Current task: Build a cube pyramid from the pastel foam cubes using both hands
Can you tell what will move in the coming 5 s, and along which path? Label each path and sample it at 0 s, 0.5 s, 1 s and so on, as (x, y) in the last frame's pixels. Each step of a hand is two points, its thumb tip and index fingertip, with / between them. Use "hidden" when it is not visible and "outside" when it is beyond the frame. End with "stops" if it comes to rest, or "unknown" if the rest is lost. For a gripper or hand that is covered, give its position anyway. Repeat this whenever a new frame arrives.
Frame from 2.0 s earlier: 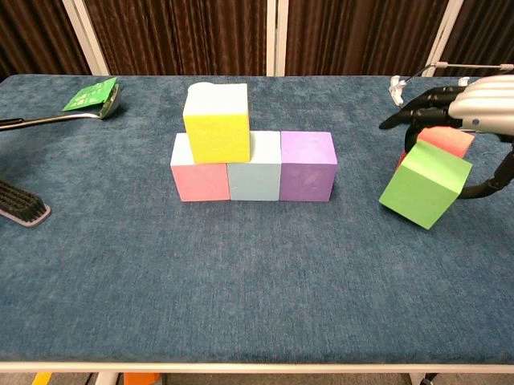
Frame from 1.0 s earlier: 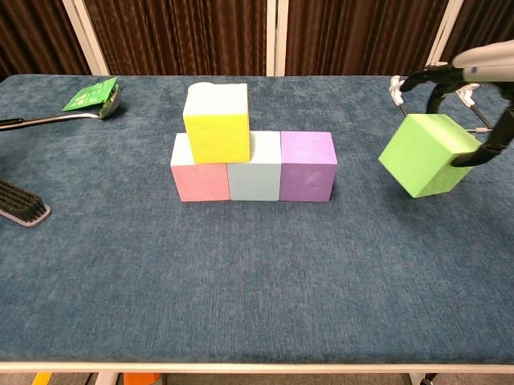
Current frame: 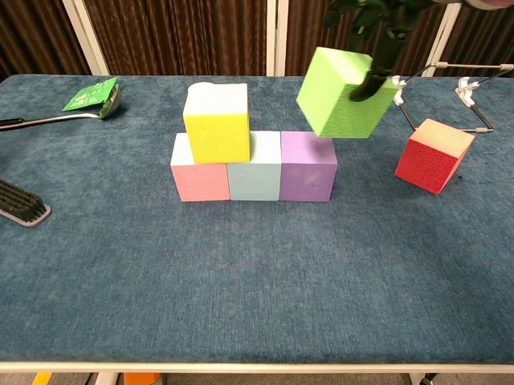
green foam cube: (345, 94) (326, 106) (313, 115) (312, 121) (309, 122) stops
five-fingered robot hand: (352, 97)/(325, 23) (324, 110)/(305, 41) (311, 120)/(292, 54) (309, 124)/(291, 60) (319, 109)/(292, 41) (344, 82)/(300, 5) (359, 110)/(316, 36) (365, 120)/(326, 47) (340, 119)/(300, 47) (327, 122)/(286, 54) (322, 119)/(283, 52)

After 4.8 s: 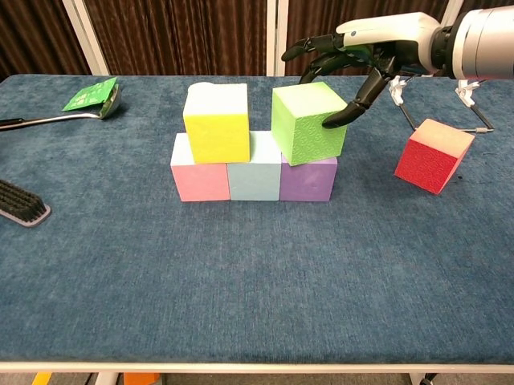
green foam cube: (309, 122) (308, 113) (319, 99) (309, 111) (296, 115) (289, 119) (283, 119) (283, 119) (280, 122) stops
five-fingered robot hand: (324, 124)/(283, 58) (319, 111)/(283, 43) (327, 100)/(298, 23) (313, 115)/(298, 34) (299, 118)/(279, 39) (291, 122)/(275, 44) (284, 122)/(269, 45) (284, 123)/(270, 45) (281, 125)/(269, 48) stops

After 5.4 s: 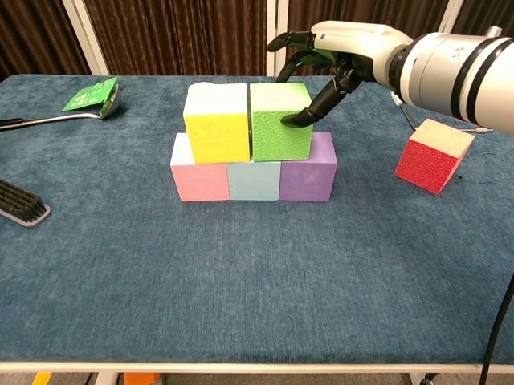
five-fingered robot hand: (283, 120)/(268, 48) (284, 124)/(265, 49) (275, 126)/(257, 54) (270, 121)/(253, 51) (269, 118)/(253, 47) (268, 119)/(252, 45) (266, 122)/(250, 49) (264, 122)/(247, 50) (265, 122)/(248, 50) (273, 123)/(253, 46) (291, 125)/(270, 46)

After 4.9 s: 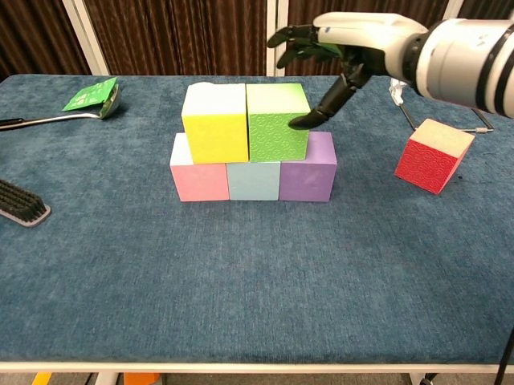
red foam cube: (434, 156) (434, 156) (434, 156) (434, 156) (434, 156) (434, 156) (434, 156) (434, 157) (433, 141) (414, 82) (369, 2)
five-fingered robot hand: (290, 124)/(268, 44) (296, 129)/(277, 51) (292, 123)/(278, 48) (298, 121)/(282, 45) (338, 117)/(315, 38) (472, 122)/(430, 43) (500, 145)/(437, 77) (470, 169)/(408, 109) (447, 158)/(393, 94) (443, 133)/(394, 59) outside

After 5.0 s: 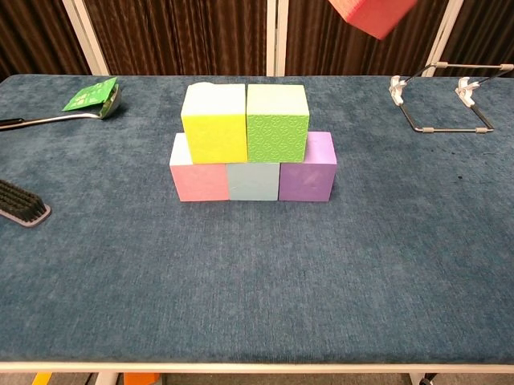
red foam cube: (373, 2) (307, 0) (297, 17) (276, 22) (265, 43) (252, 46) (239, 53) (248, 62) (243, 62) (246, 65) (251, 68)
five-fingered robot hand: outside outside (309, 0)/(334, 0) (282, 4)/(310, 0) (268, 30)/(302, 0) (254, 36)/(285, 0) (241, 44)/(275, 7) (248, 55)/(281, 15) (244, 56)/(277, 13) (246, 58)/(278, 12) (248, 61)/(279, 11)

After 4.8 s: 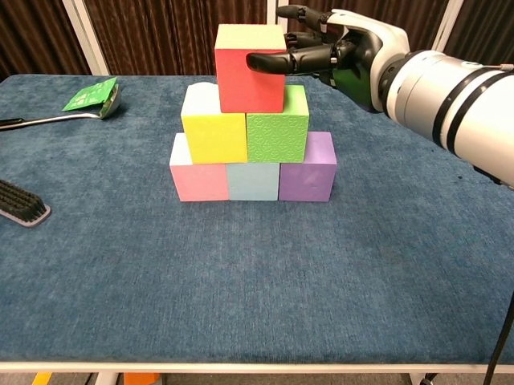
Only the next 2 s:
robot's right hand: (257, 49) outside outside outside outside

